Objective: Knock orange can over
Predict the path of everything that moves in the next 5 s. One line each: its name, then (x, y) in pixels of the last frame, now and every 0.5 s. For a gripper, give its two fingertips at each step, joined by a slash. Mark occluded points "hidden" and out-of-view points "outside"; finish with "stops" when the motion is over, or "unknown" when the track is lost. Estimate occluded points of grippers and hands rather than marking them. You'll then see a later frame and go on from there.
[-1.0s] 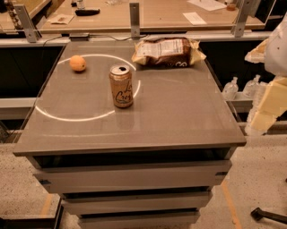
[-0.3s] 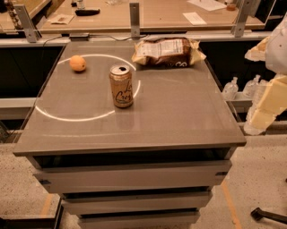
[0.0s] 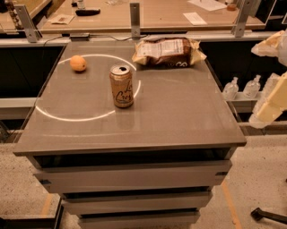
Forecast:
robot gripper: (255, 123)/(254, 50) (239, 119)/(235, 48) (215, 118)/(211, 47) (179, 109)/(190, 54) (160, 105)/(180, 57) (151, 107)/(172, 60) (141, 105)/(163, 60) (133, 107)/(153, 64) (124, 109)/(142, 67) (119, 108)/(136, 69) (116, 99)/(133, 67)

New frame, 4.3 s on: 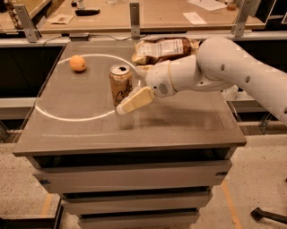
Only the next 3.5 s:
orange La Croix can: (122, 86) (121, 84) (120, 82) (123, 78) (136, 76) (149, 82) (154, 93) (154, 98)
robot gripper: (120, 110)/(137, 69) (117, 102)/(134, 68) (115, 94)/(130, 66) (116, 85)/(131, 62) (128, 81)/(141, 64) (140, 83)/(150, 75) (146, 92)/(155, 91) (146, 94)/(154, 97)

